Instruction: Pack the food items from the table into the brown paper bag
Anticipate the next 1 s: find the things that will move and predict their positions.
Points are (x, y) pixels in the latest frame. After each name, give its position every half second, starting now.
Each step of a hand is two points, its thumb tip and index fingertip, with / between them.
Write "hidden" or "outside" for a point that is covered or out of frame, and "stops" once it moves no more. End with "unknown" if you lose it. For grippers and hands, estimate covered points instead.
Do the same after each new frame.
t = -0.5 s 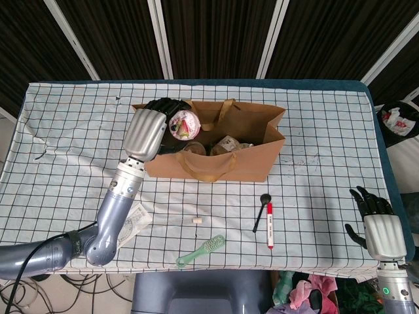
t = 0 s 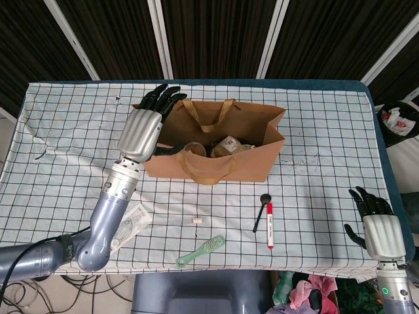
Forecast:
left robot hand: (183, 145)/(187, 96) (115, 176)/(116, 125) (56, 217)/(56, 172)

